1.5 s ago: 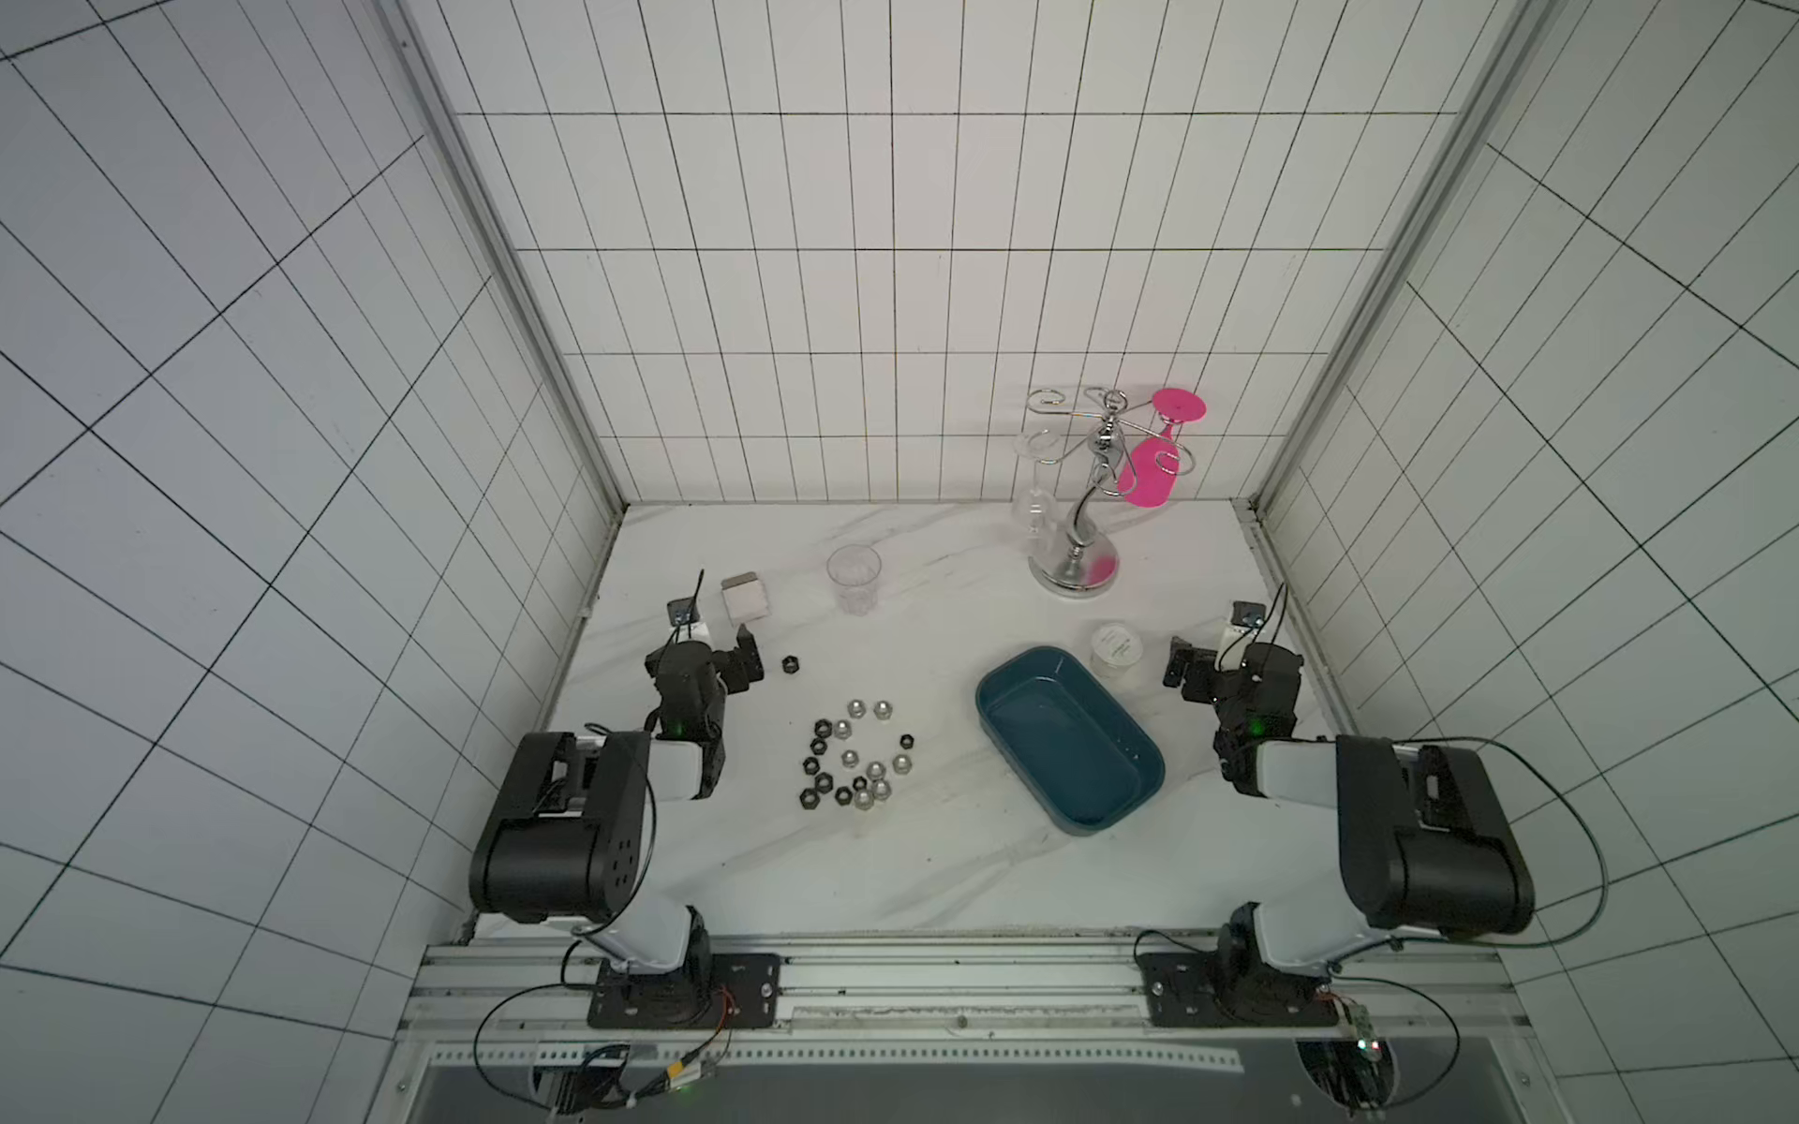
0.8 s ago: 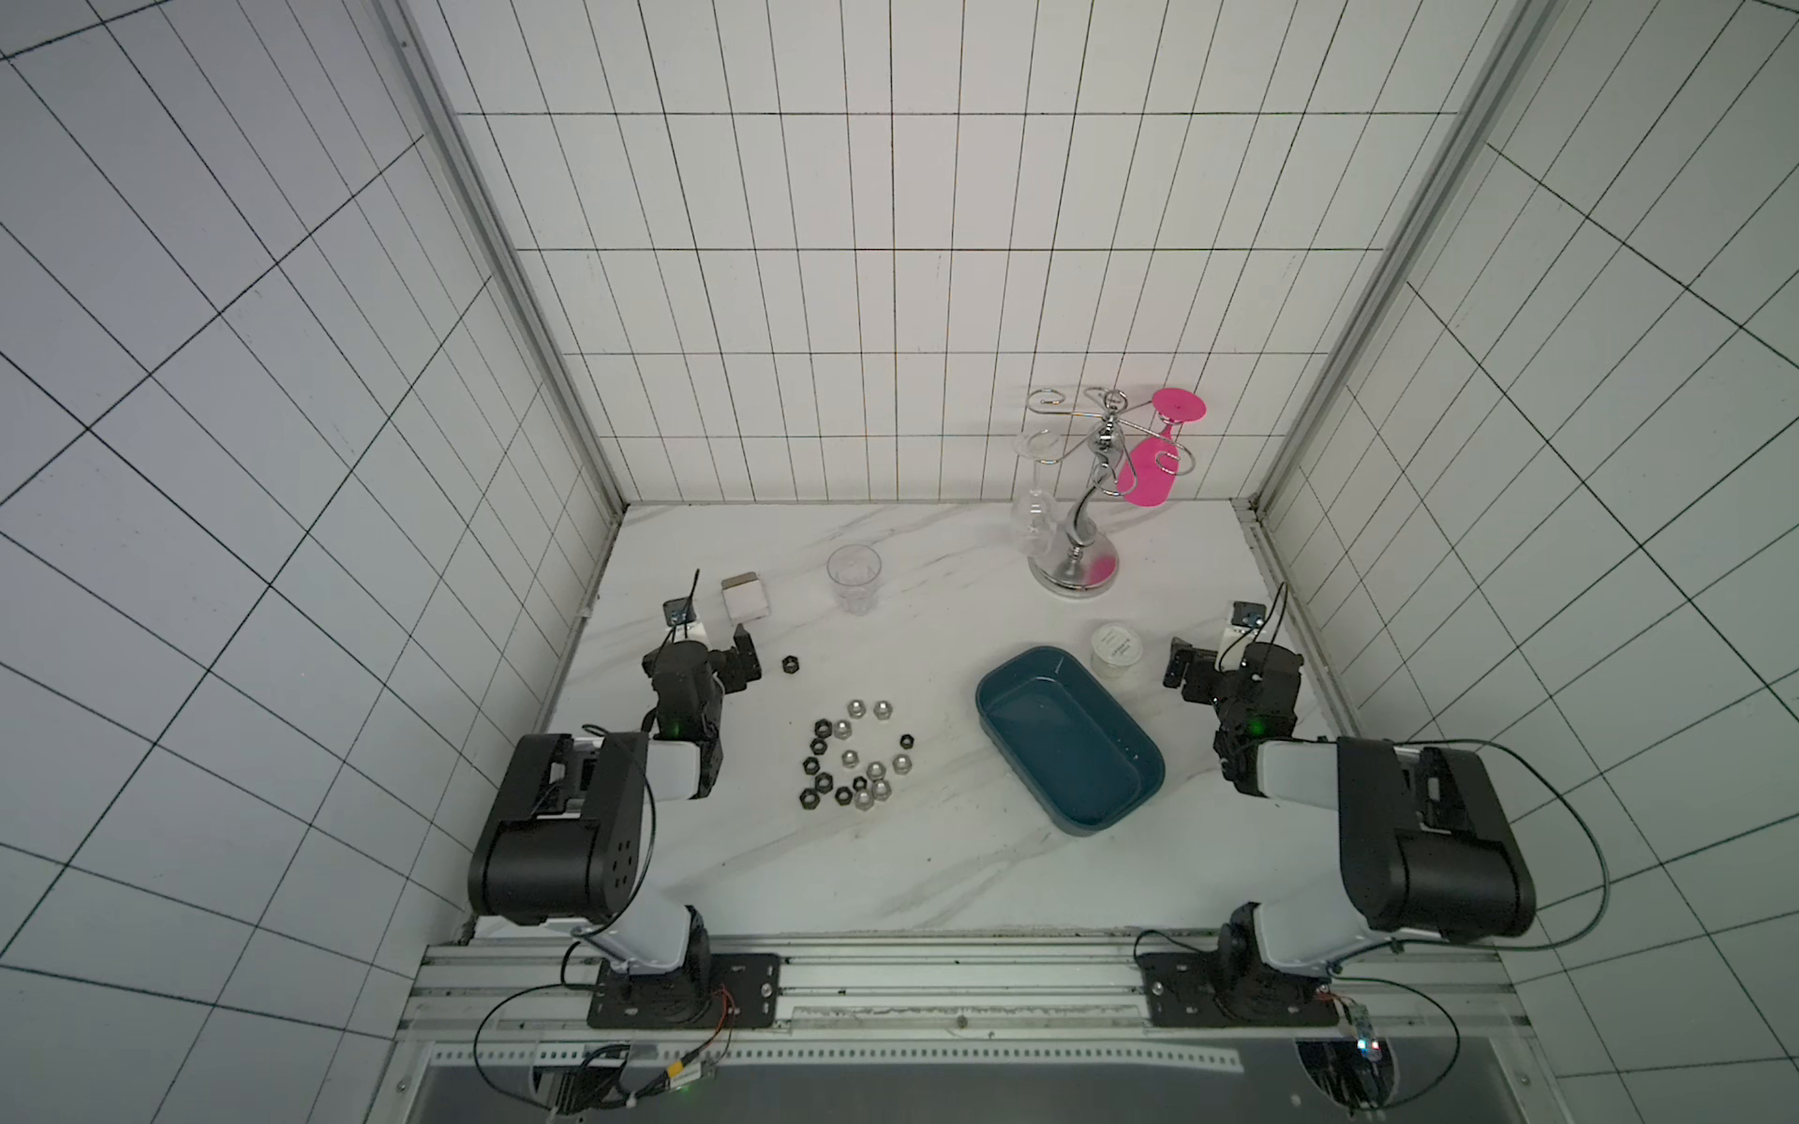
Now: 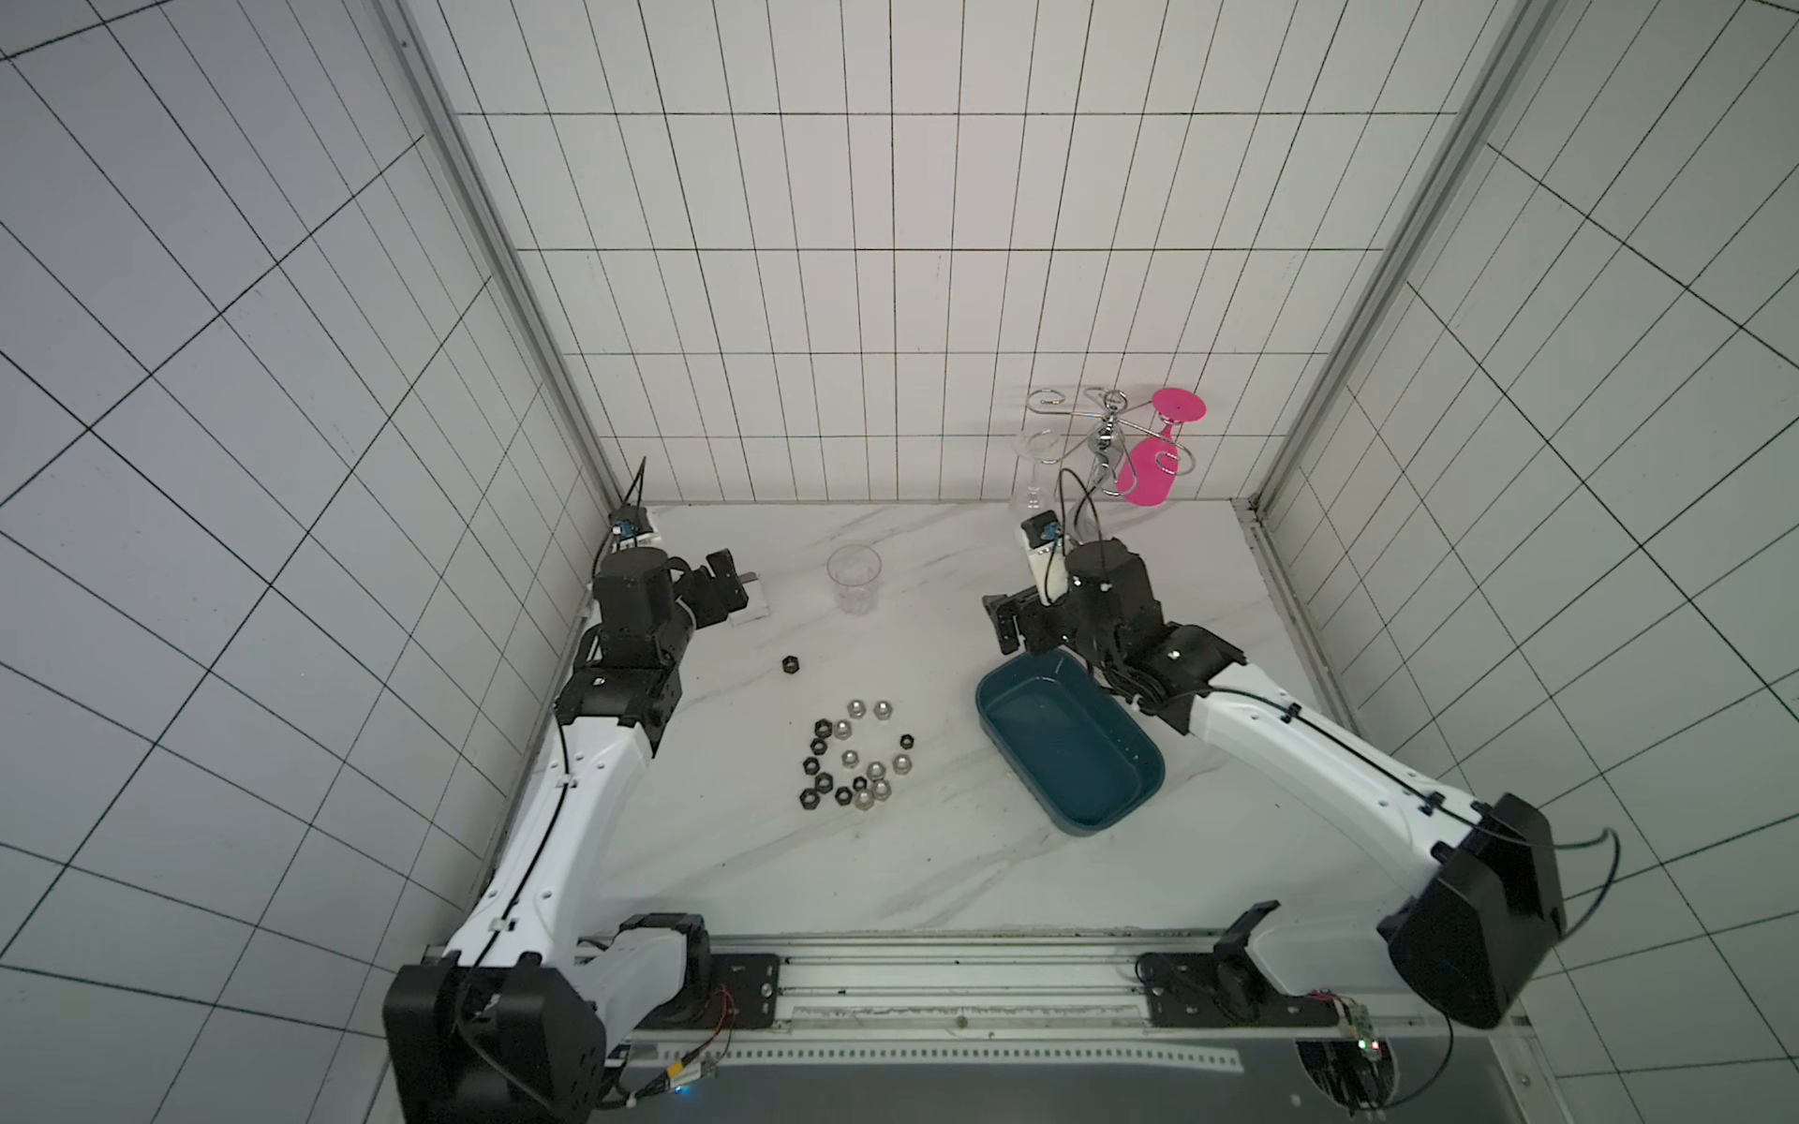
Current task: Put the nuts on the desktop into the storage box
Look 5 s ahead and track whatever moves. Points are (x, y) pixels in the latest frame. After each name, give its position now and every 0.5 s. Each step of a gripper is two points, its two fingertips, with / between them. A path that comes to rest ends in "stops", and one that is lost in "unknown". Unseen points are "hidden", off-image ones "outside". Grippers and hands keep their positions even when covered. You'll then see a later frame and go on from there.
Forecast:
black hex nut: (790, 663) (790, 663) (790, 663) (790, 663) (790, 663) (787, 663) hidden hidden hidden hidden (995, 714)
left gripper: (722, 554)/(742, 599) (751, 583)/(764, 623) (779, 613)/(787, 648) (788, 623)/(793, 656) (794, 640)/(797, 666) (792, 651)/(797, 665) (848, 627)/(852, 641) (969, 627)/(971, 641) (1015, 685)/(1018, 700) (1012, 681)/(1018, 702) (1030, 581)/(1025, 625)
right gripper: (1001, 643)/(989, 599) (1021, 648)/(1013, 605) (1040, 653)/(1037, 611) (1064, 664)/(1061, 619) (1072, 666)/(1069, 621) (1081, 669)/(1078, 624) (1089, 671)/(1086, 626) (1121, 675)/(1118, 630) (1153, 682)/(1153, 637) (1160, 697)/(1160, 649) (1151, 715)/(1145, 665)

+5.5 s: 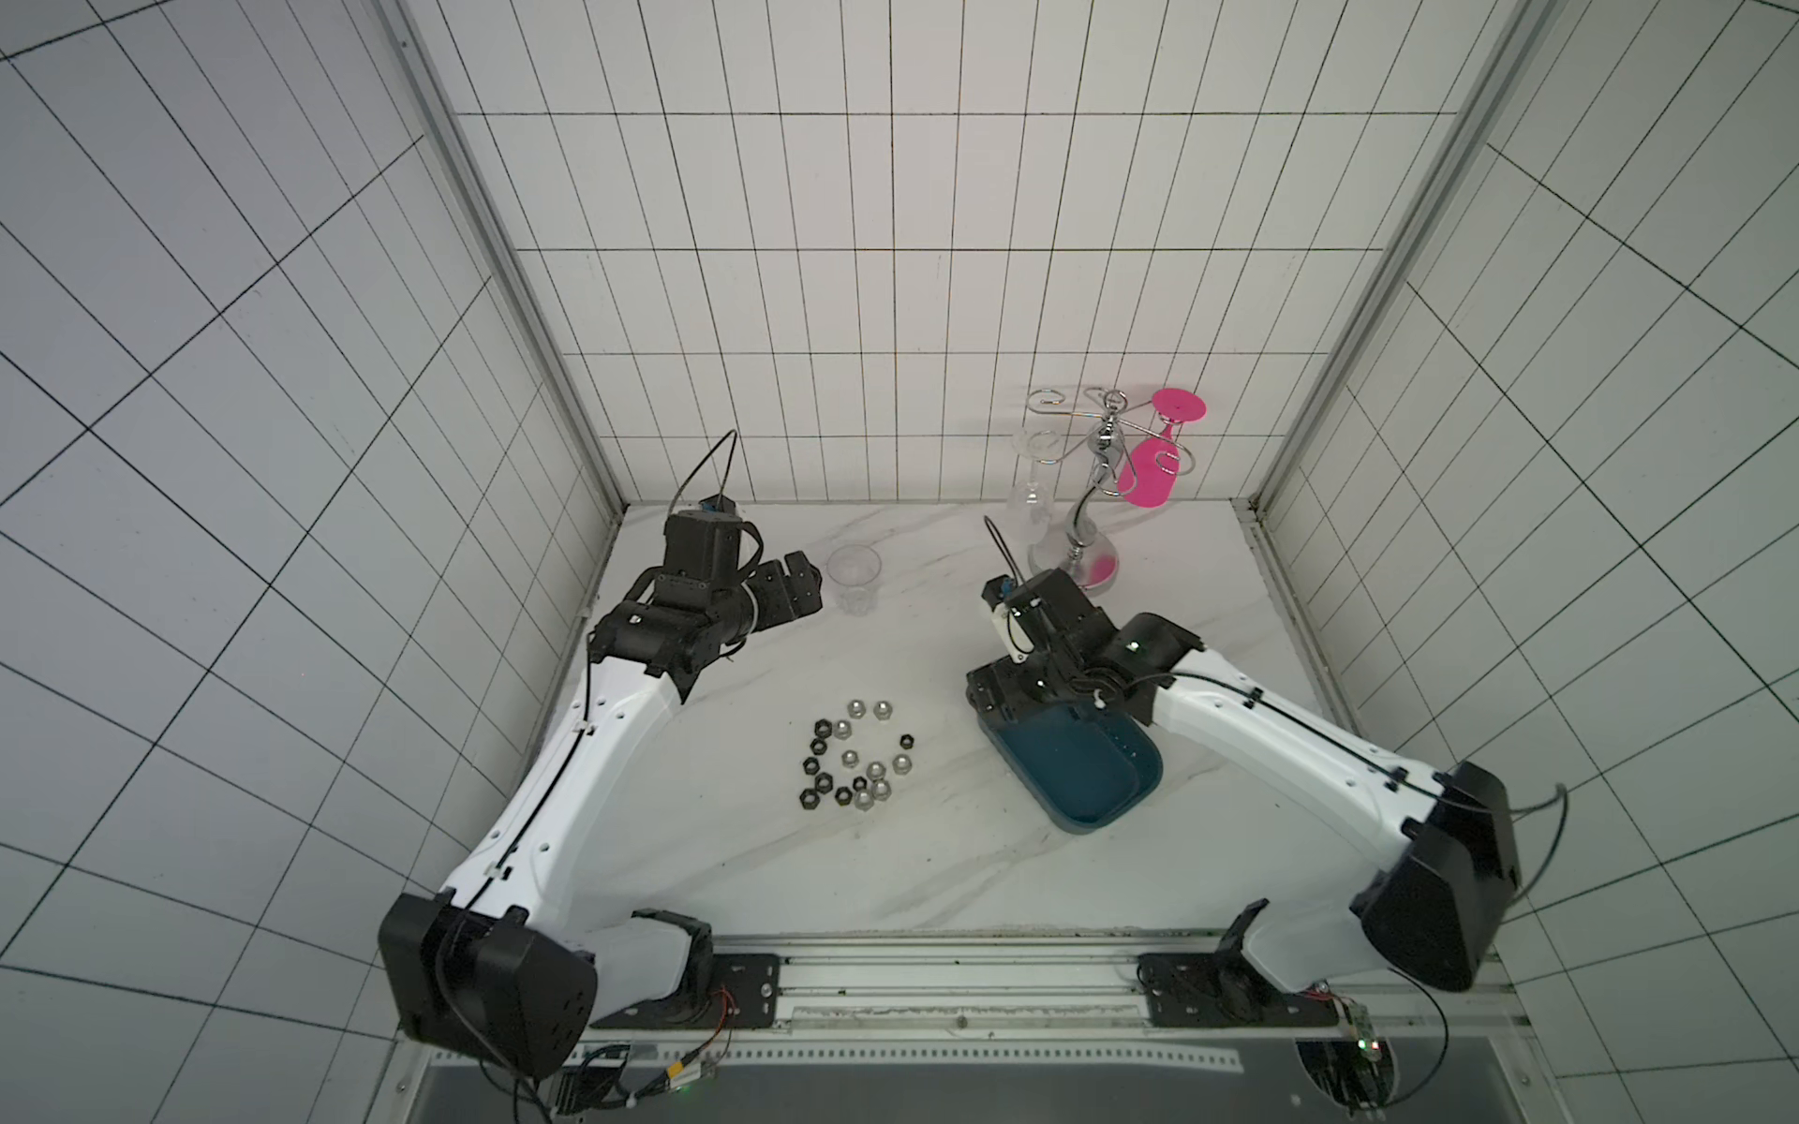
silver hex nut: (883, 708) (883, 708) hidden hidden hidden hidden hidden hidden (1026, 705) hidden hidden
left gripper: (804, 556)/(818, 604) (762, 590)/(773, 635) (757, 594)/(768, 639) (754, 598)/(765, 643) (765, 599)/(776, 642) (779, 599)/(790, 641) (775, 597)/(787, 641) stops
right gripper: (984, 717)/(973, 674) (897, 719)/(883, 691) (888, 718)/(877, 693) (881, 717)/(875, 699) (937, 709)/(931, 692) (1029, 705)/(1020, 688) (985, 716)/(974, 693) (940, 727)/(927, 697) (910, 737)/(896, 706) (899, 747)/(888, 722) (897, 745)/(885, 722)

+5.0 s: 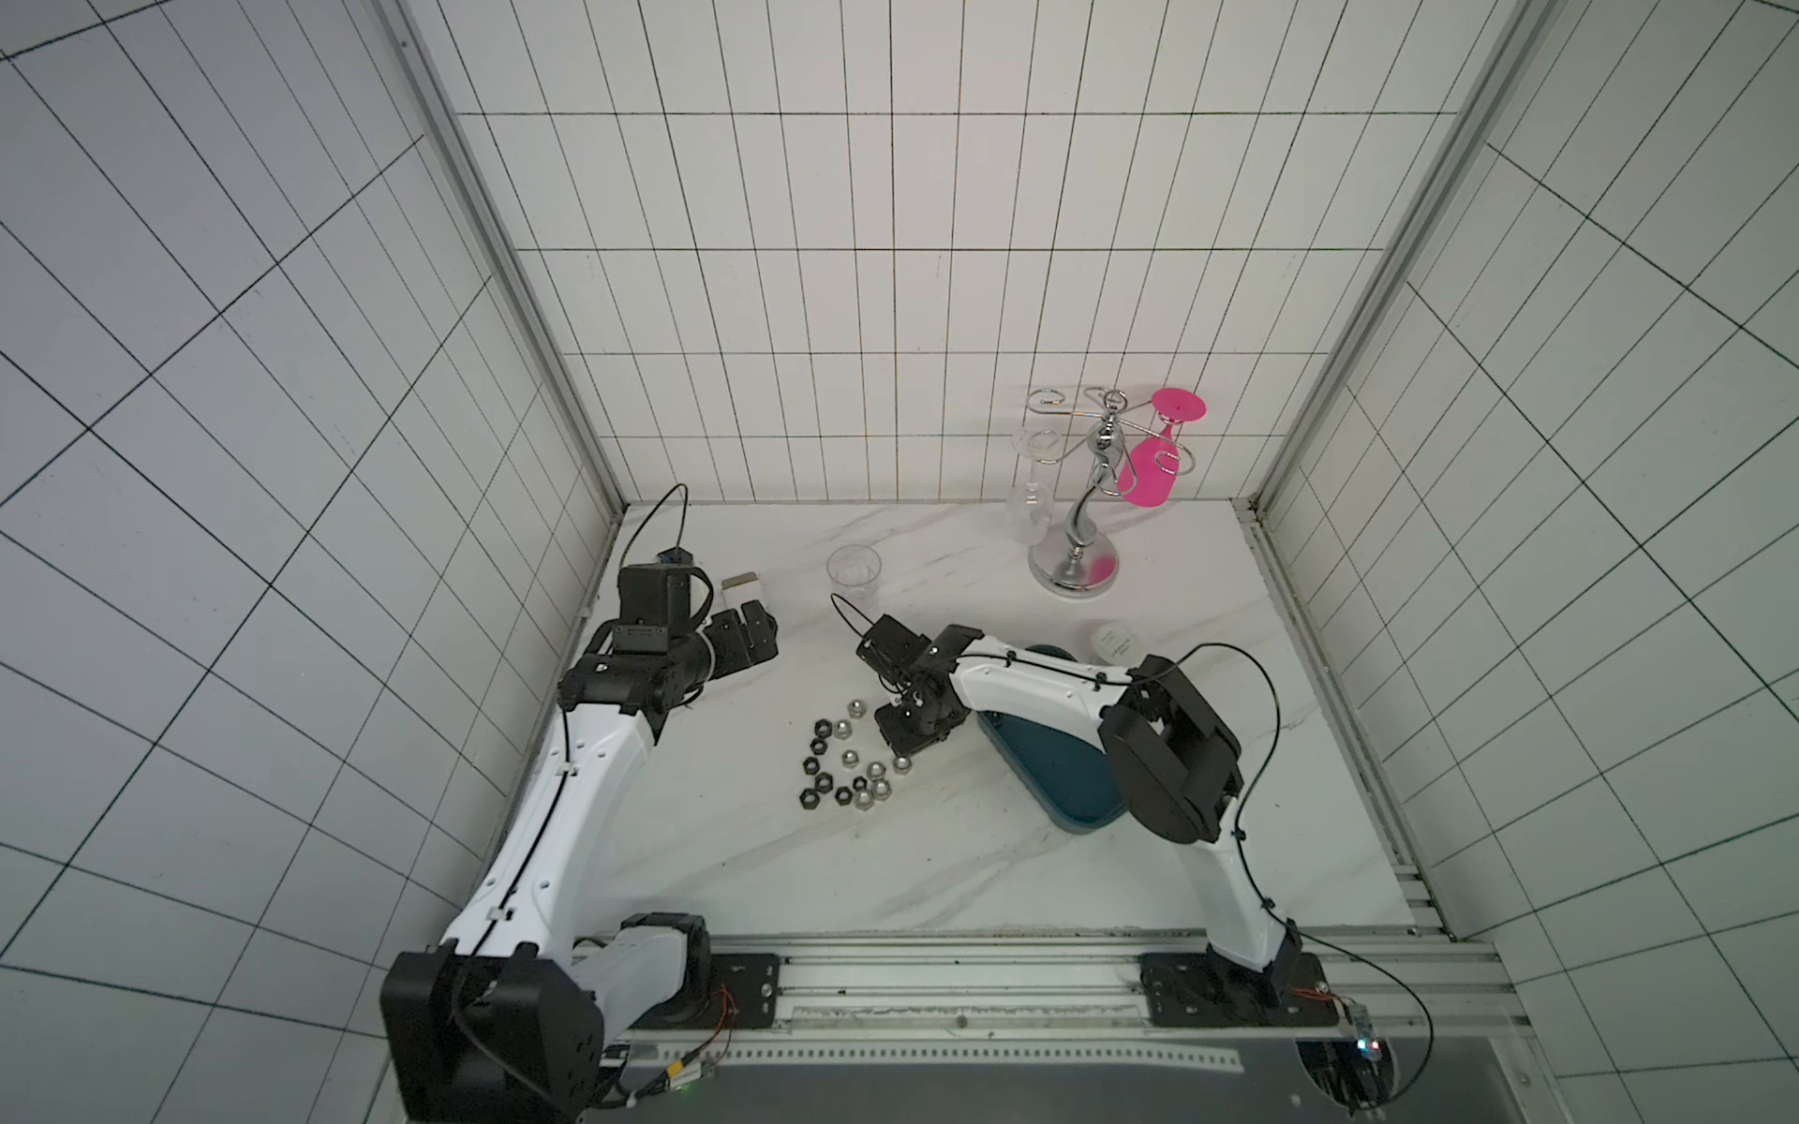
black hex nut: hidden (880, 725) (880, 725) hidden hidden hidden hidden hidden (1034, 714) (1034, 714) hidden
right gripper: (897, 745)/(885, 722) (905, 717)/(891, 683) (887, 734)/(874, 707) (876, 735)/(867, 717) (924, 710)/(915, 693) (1025, 667)/(1016, 650) (1048, 717)/(1039, 700) (1034, 715)/(1025, 698) (994, 710)/(982, 683) (906, 721)/(892, 690) (867, 729)/(855, 701)

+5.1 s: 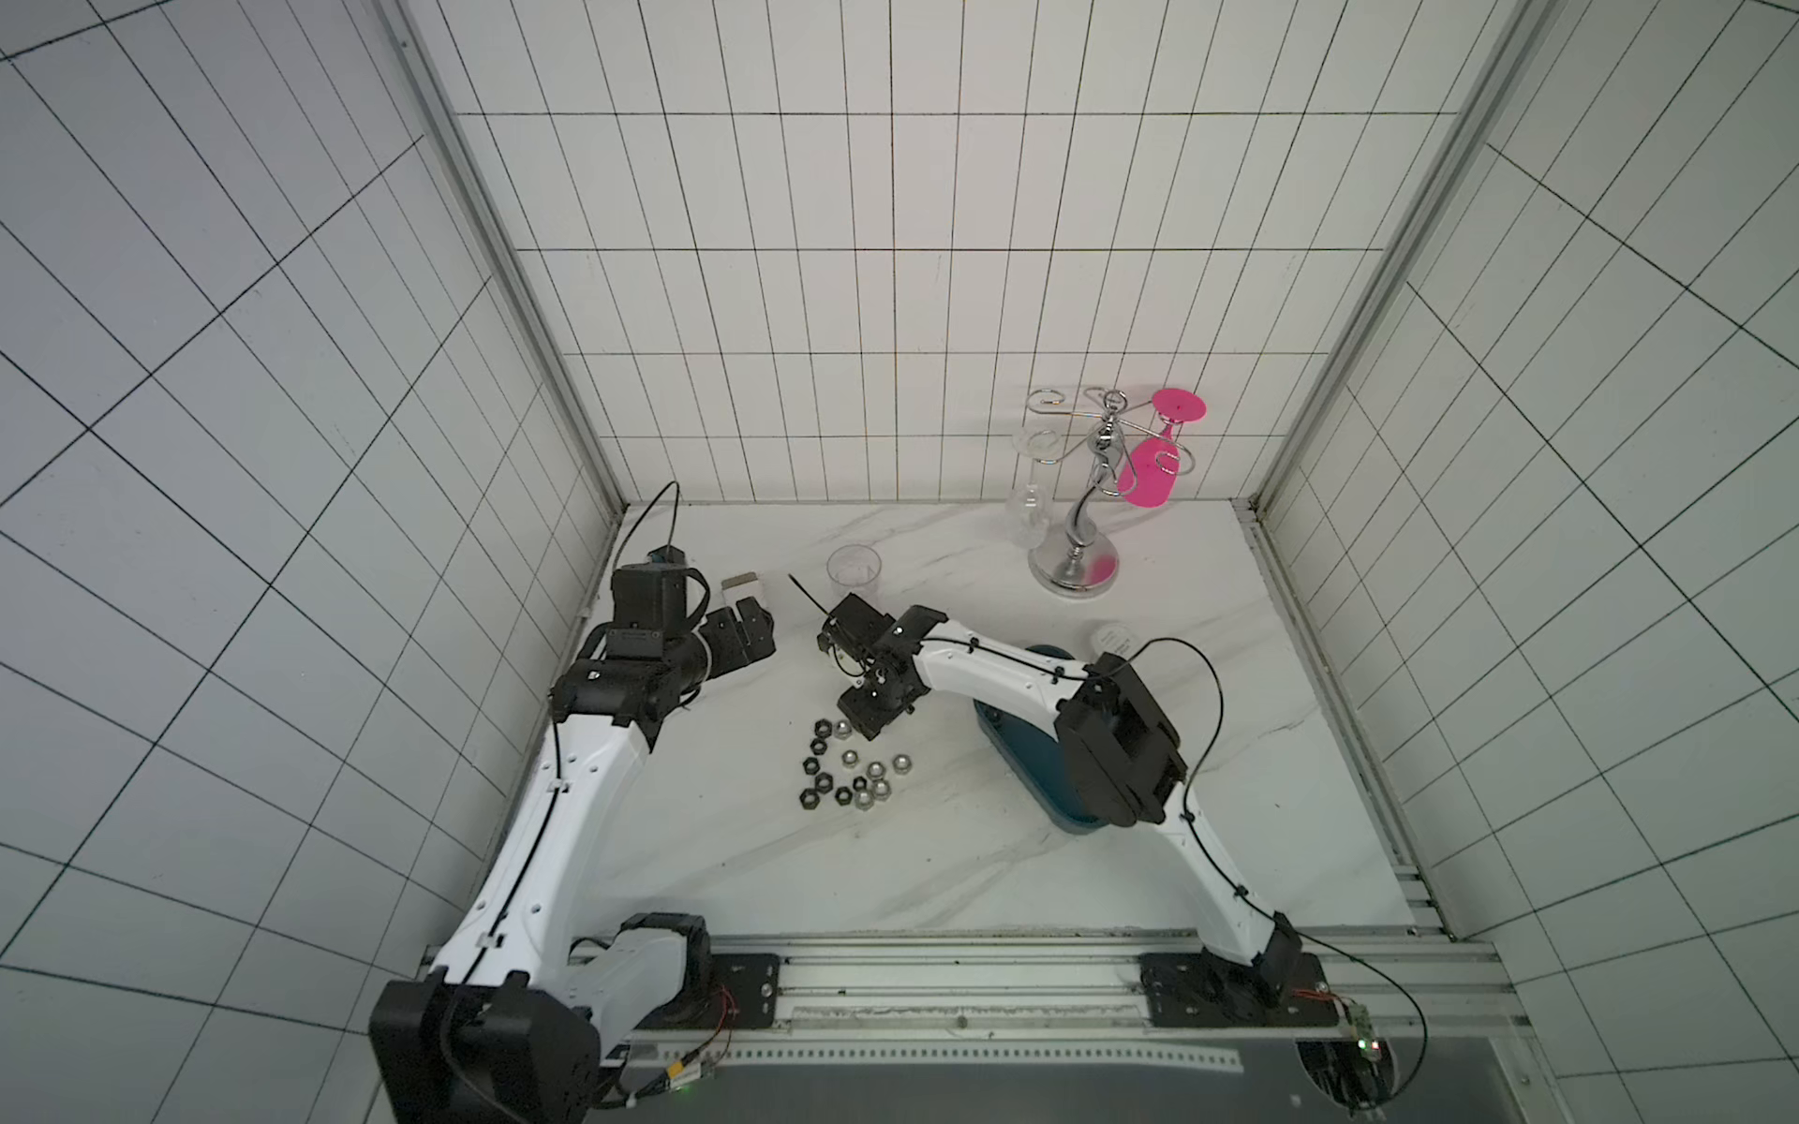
right gripper: (863, 731)/(852, 702) (858, 719)/(849, 702) (881, 714)/(873, 697) (1065, 708)/(1057, 691) (1039, 727)/(1031, 710) (1024, 709)/(1014, 686) (986, 727)/(973, 697) (928, 770)/(914, 740) (903, 779)/(892, 753) (899, 761)/(890, 744) (946, 705)/(938, 689)

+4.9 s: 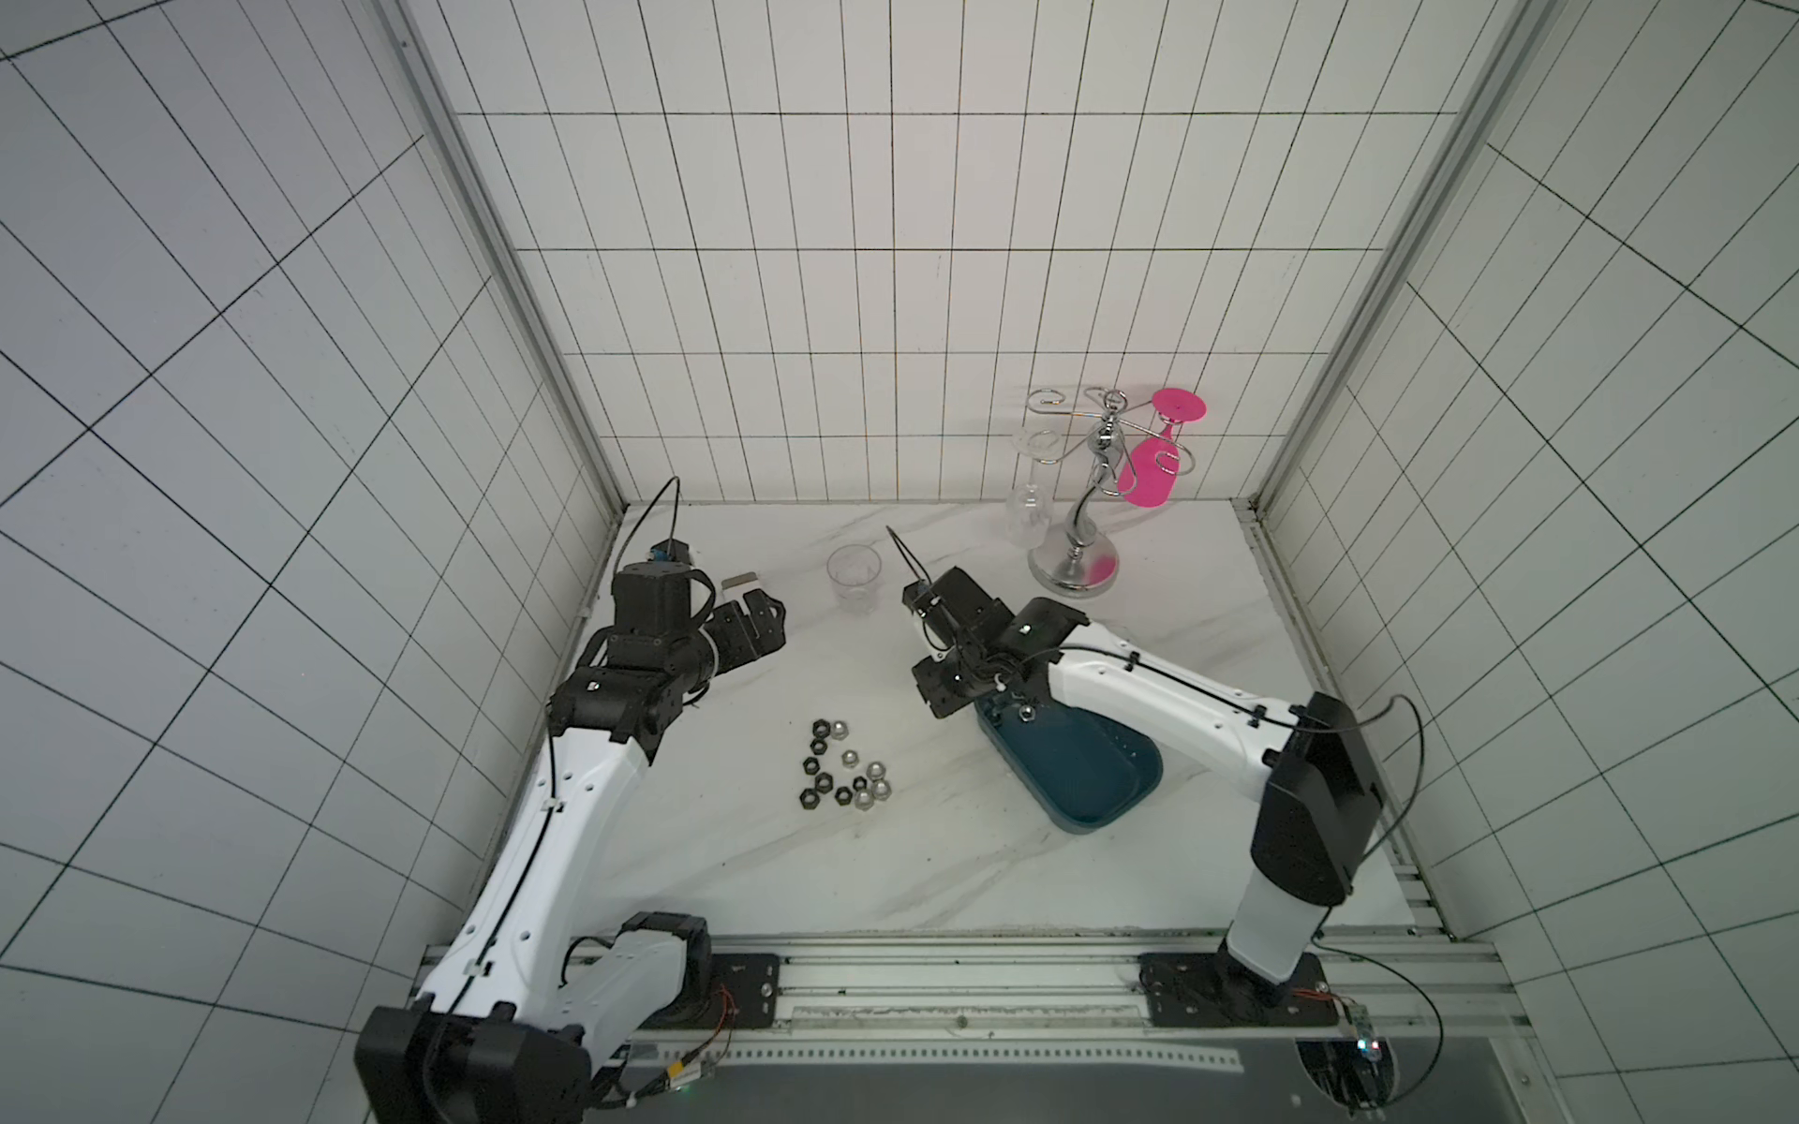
right gripper: (930, 702)/(922, 686) (1048, 725)/(1040, 708) (1039, 734)/(1031, 715) (1011, 729)/(999, 701) (929, 795)/(916, 765) (898, 797)/(887, 772) (935, 763)/(925, 742) (971, 729)/(962, 711) (1052, 735)/(1044, 718) (1044, 741)/(1036, 724) (1052, 753)/(1043, 736)

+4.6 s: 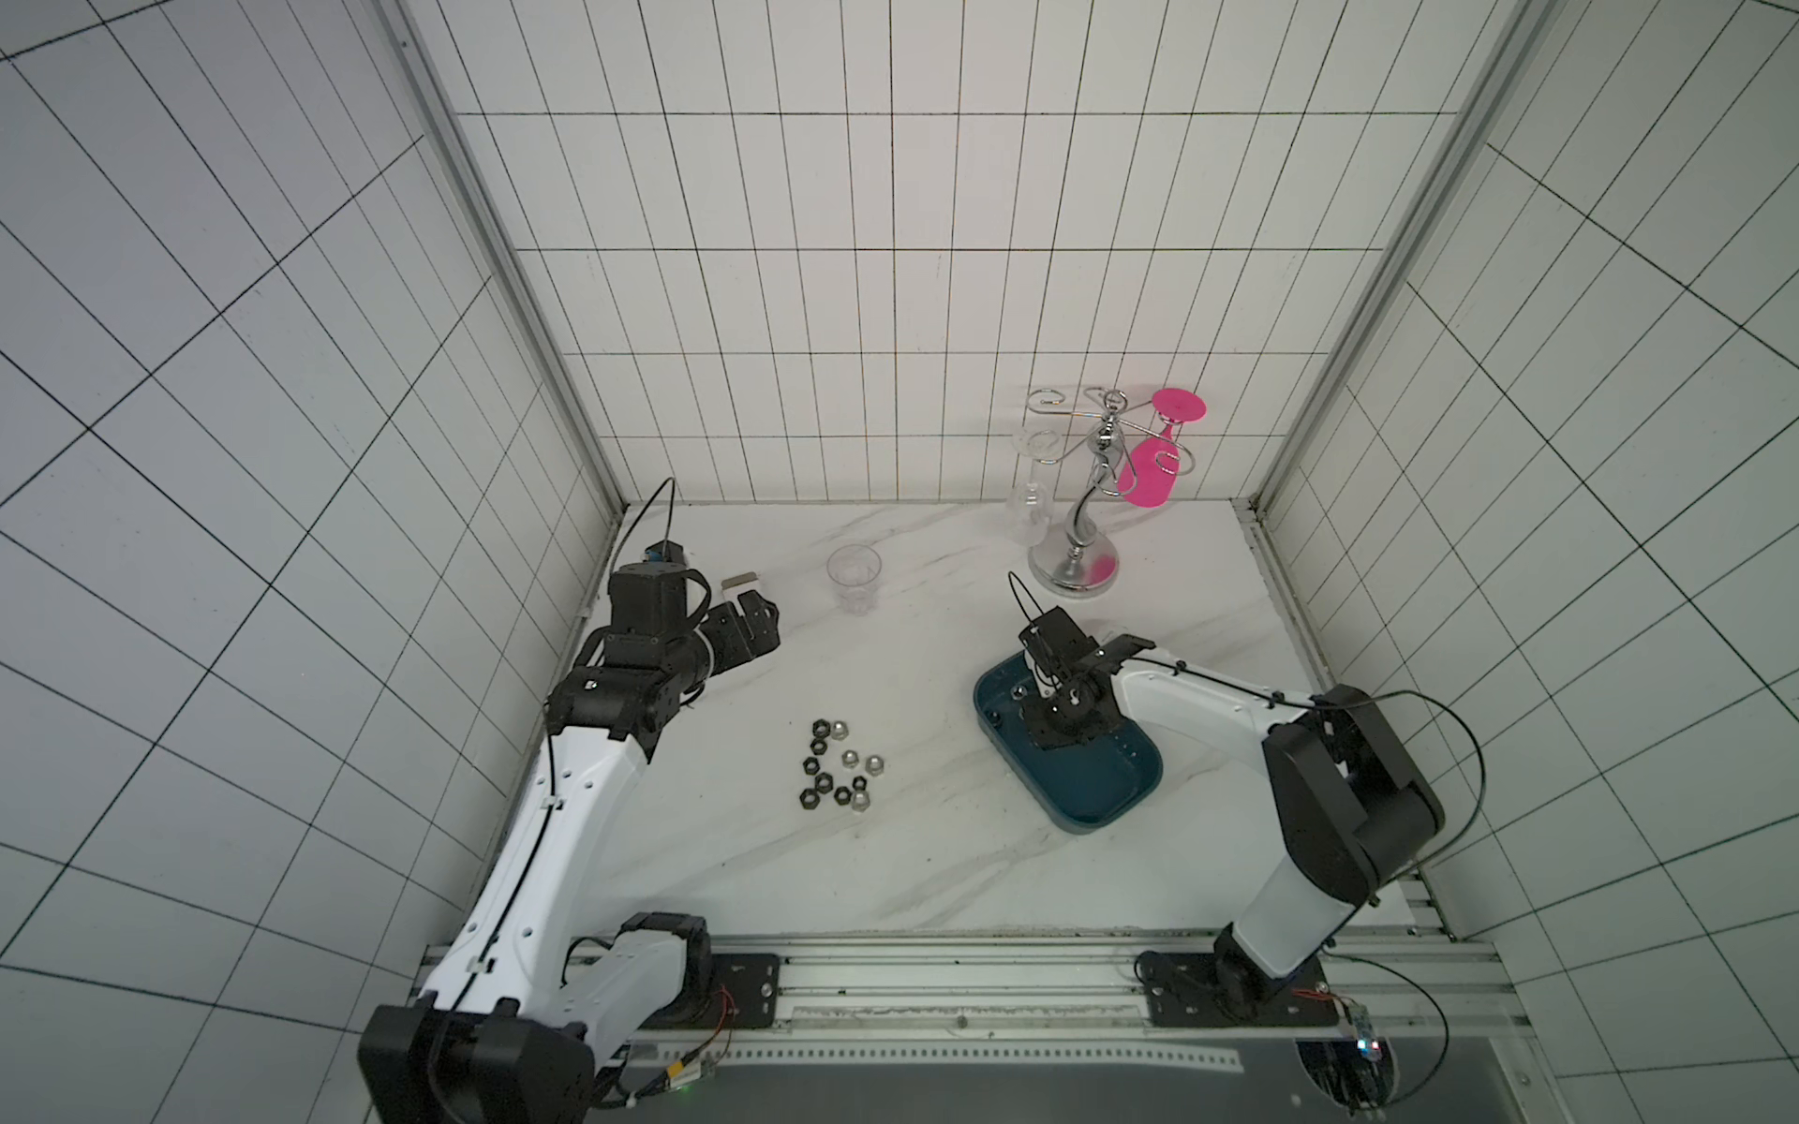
right gripper: (1043, 742)/(1034, 725) (1054, 756)/(1045, 739) (1060, 764)/(1051, 747) (1046, 750)/(1037, 731) (1012, 725)/(1001, 696) (910, 798)/(896, 768) (862, 812)/(849, 787) (857, 808)/(847, 786) (857, 808)/(849, 790) (892, 782)/(884, 765) (985, 749)/(977, 732)

